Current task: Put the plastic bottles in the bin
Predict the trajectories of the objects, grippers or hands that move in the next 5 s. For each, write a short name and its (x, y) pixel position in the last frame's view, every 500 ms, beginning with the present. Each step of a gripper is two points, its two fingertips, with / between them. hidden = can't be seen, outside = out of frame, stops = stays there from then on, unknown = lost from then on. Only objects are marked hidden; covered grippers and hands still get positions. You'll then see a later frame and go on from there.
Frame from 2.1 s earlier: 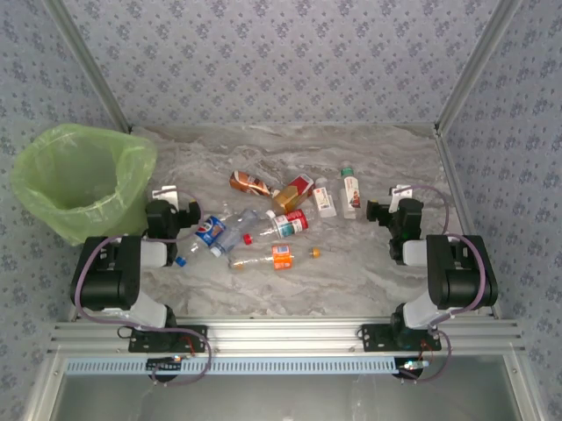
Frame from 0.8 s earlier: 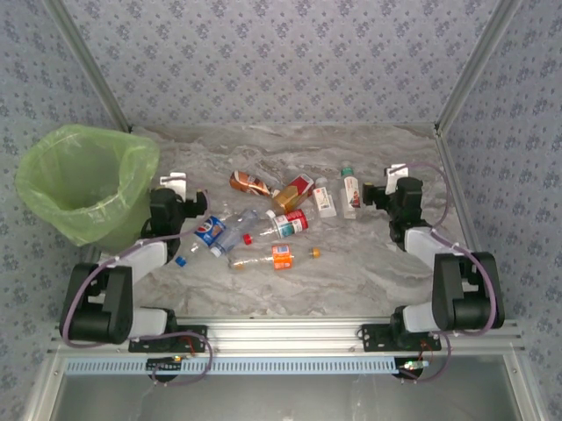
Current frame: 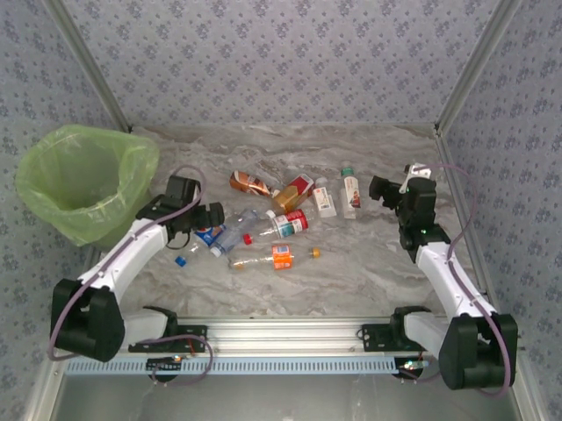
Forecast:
Pepsi bottle with blue cap: (206, 234) (209, 237) (212, 235) (216, 227) (215, 219) (206, 203) (189, 156) (122, 126) (87, 159) hidden hidden
bin with green liner: (89, 189) (89, 189) (89, 189) (89, 189) (89, 189) (89, 189) (89, 189) (89, 189) (89, 189) (94, 190) (101, 192)
clear bluish bottle: (235, 232) (237, 233) (243, 236) stops
robot's left gripper: (186, 220)/(216, 214) (191, 235)/(221, 230) (200, 235)/(224, 232) (207, 228)/(225, 227) (210, 220)/(223, 219) (208, 203)/(220, 201) (190, 149)/(203, 148) (99, 110)/(115, 105) (57, 146)/(69, 136) (95, 159)/(105, 150) (105, 168)/(120, 151)
robot's right gripper: (379, 179)/(410, 187) (382, 181)/(413, 191) (383, 182)/(414, 192) (385, 182)/(415, 193) (386, 184)/(416, 195) (368, 185)/(398, 192) (348, 176)/(378, 176) (346, 177)/(377, 177) (346, 179)/(376, 179) stops

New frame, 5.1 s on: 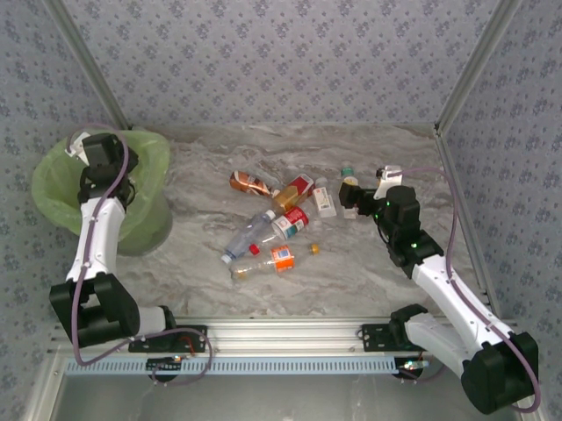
white tea bottle with green band: (350, 191) (350, 191) (350, 191) (350, 191) (353, 190) (358, 188) (363, 183) (354, 175) (318, 176) (286, 182) (273, 180)
robot's left gripper: (104, 169)/(120, 151) (101, 170)/(121, 148) (97, 164)/(122, 138) (128, 164)/(148, 142) (165, 162)/(185, 147) (188, 159)/(211, 149) (199, 162)/(223, 153) (226, 159)/(250, 153) (242, 168)/(265, 161) (255, 149)/(273, 143) (260, 154)/(273, 151)
robot's right gripper: (346, 182)/(377, 184) (350, 188)/(381, 191) (354, 202)/(383, 208) (343, 205)/(367, 208) (347, 206)/(367, 209) (348, 210)/(367, 212) (357, 207)/(376, 209) (351, 199)/(370, 201) (312, 205)/(329, 200) (285, 215)/(300, 207) (273, 210)/(288, 202)

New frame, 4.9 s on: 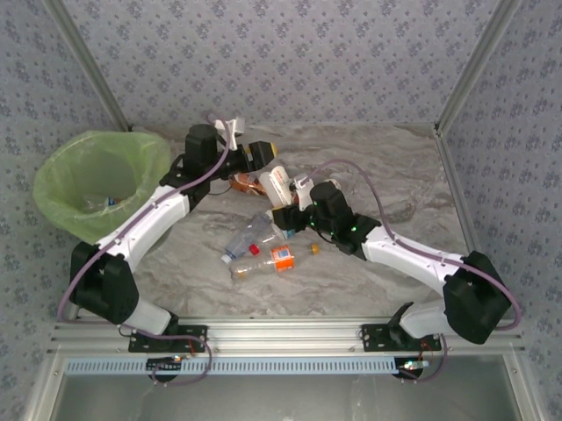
white tea bottle with green band: (273, 180) (271, 181) (258, 176) (243, 170) (219, 161) (175, 149) (130, 148) (111, 146) (109, 145) (91, 169) (96, 175)
bin with green liner: (103, 192) (103, 192) (103, 192) (103, 192) (103, 192) (103, 192) (97, 192) (89, 192) (90, 192) (90, 192) (96, 193)
robot's left gripper: (261, 153)/(274, 149) (262, 154)/(271, 152) (258, 153)/(267, 150) (236, 150)/(246, 146) (194, 140)/(206, 136) (152, 127)/(167, 122) (95, 128)/(110, 119) (89, 132)/(102, 122) (47, 127)/(62, 115) (39, 170)/(50, 157) (75, 178)/(85, 167)
robot's right gripper: (274, 210)/(290, 203) (272, 211)/(287, 203) (266, 212)/(288, 200) (296, 191)/(325, 184) (318, 192)/(349, 191) (323, 189)/(354, 190) (328, 185)/(359, 189) (328, 186)/(360, 190) stops

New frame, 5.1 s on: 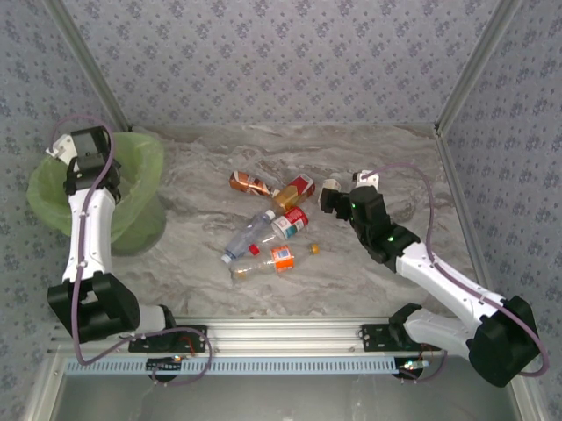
white tea bottle with green band: (98, 175) (119, 177) (119, 178) (116, 182) hidden hidden hidden hidden (116, 182) stops
clear bottle with white label: (328, 196) (328, 196) (328, 196) (328, 196) (328, 196) (327, 196) (325, 196) (325, 197) (331, 197) (345, 194) (335, 189)
bin with green liner: (97, 193) (115, 194) stops
robot's left gripper: (83, 176)/(93, 165) (101, 176)/(117, 160) (88, 174)/(115, 147) (102, 162)/(130, 138) (151, 148)/(175, 137) (178, 156)/(201, 150) (179, 157)/(202, 151) (186, 159)/(210, 153) (188, 161)/(212, 154) (215, 157)/(241, 155) (237, 160)/(263, 157)
robot's right gripper: (329, 190)/(361, 193) (330, 191)/(361, 195) (333, 191)/(364, 195) (330, 200)/(360, 205) (327, 205)/(354, 216) (317, 205)/(340, 215) (317, 209)/(335, 218) (320, 214)/(342, 222) (323, 218)/(343, 222) (337, 213)/(356, 218) (332, 204)/(352, 207)

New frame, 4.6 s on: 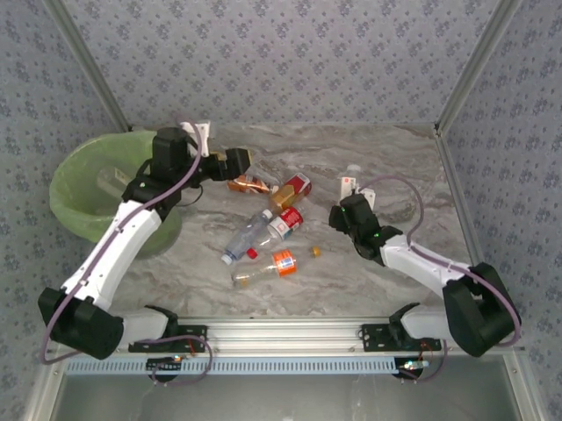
clear bottle with white label: (348, 194) (331, 188) (306, 190) (291, 191) (288, 190) (286, 189) (282, 189) (275, 186) (263, 175) (233, 160) (196, 143)
robot's left gripper: (221, 156)/(247, 155) (240, 159)/(266, 156) (266, 167)/(289, 160) (278, 164)/(294, 157) (285, 163)/(294, 159) (284, 161)/(292, 158) (276, 163)/(285, 159) (270, 159)/(278, 155) (255, 144)/(264, 141) (221, 126)/(230, 123) (175, 111)/(186, 107)
robot's right gripper: (338, 212)/(358, 216) (328, 204)/(348, 205) (303, 212)/(322, 207) (290, 213)/(308, 206) (287, 212)/(304, 204) (285, 211)/(303, 204) (285, 206)/(311, 196) (309, 205)/(339, 198) (316, 205)/(347, 201) (319, 199)/(350, 197) (318, 198)/(349, 196)

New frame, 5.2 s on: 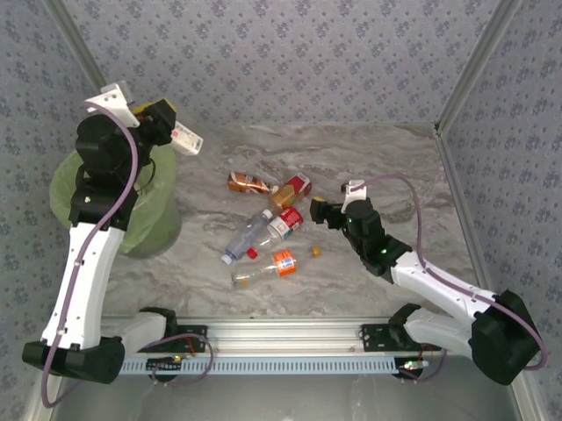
white tea bottle with green band: hidden (116, 182) (117, 182) (118, 182) (126, 190) (129, 192) (129, 192) hidden (129, 192) stops
clear bottle with white label: (181, 137) (128, 134) hidden hidden hidden hidden hidden hidden (98, 230) stops
bin with green liner: (115, 194) (115, 194) (115, 194) (116, 195) (118, 203) stops
robot's left gripper: (152, 106)/(164, 101) (93, 105)/(109, 99) (49, 148)/(63, 137) (63, 199)/(73, 187) (79, 216)/(90, 201) (91, 208)/(112, 185) (113, 182)/(144, 160) (189, 145)/(226, 144) (227, 157)/(260, 167) (233, 212)/(261, 220) (237, 230)/(253, 234)
robot's right gripper: (317, 198)/(348, 197) (315, 199)/(345, 197) (315, 198)/(345, 196) (315, 199)/(345, 197) (316, 200)/(346, 199) (316, 201)/(347, 200) (317, 201)/(347, 200) (318, 200)/(348, 200) (328, 199)/(358, 201) (330, 200)/(360, 203) (325, 203)/(354, 205)

